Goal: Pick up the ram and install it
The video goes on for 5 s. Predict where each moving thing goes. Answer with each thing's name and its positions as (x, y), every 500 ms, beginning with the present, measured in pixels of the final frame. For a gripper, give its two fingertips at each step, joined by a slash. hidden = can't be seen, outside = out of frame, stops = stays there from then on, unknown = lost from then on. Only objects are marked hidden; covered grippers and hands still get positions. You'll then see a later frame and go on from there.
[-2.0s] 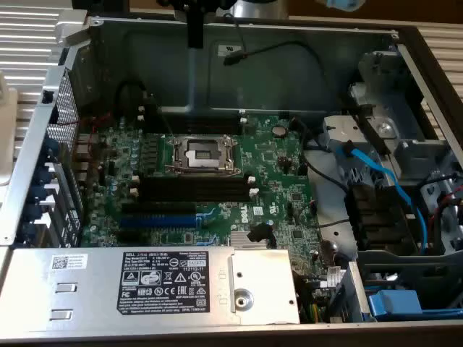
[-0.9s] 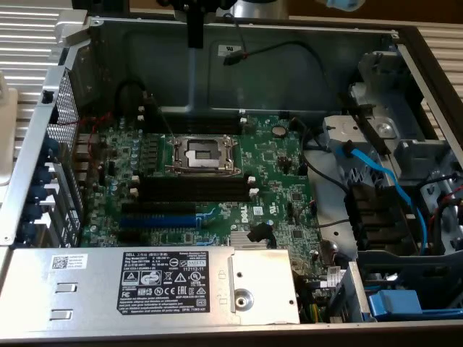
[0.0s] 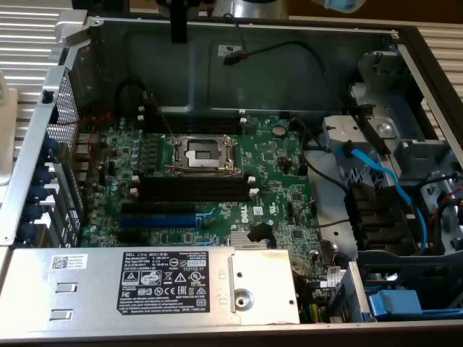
gripper: (180, 43)/(180, 43) (160, 42)/(160, 42) (132, 41)/(132, 41) (108, 39)/(108, 39) (83, 34)/(83, 34) (58, 29)/(58, 29) (33, 27)/(33, 27) (8, 25)/(8, 25) outside outside outside

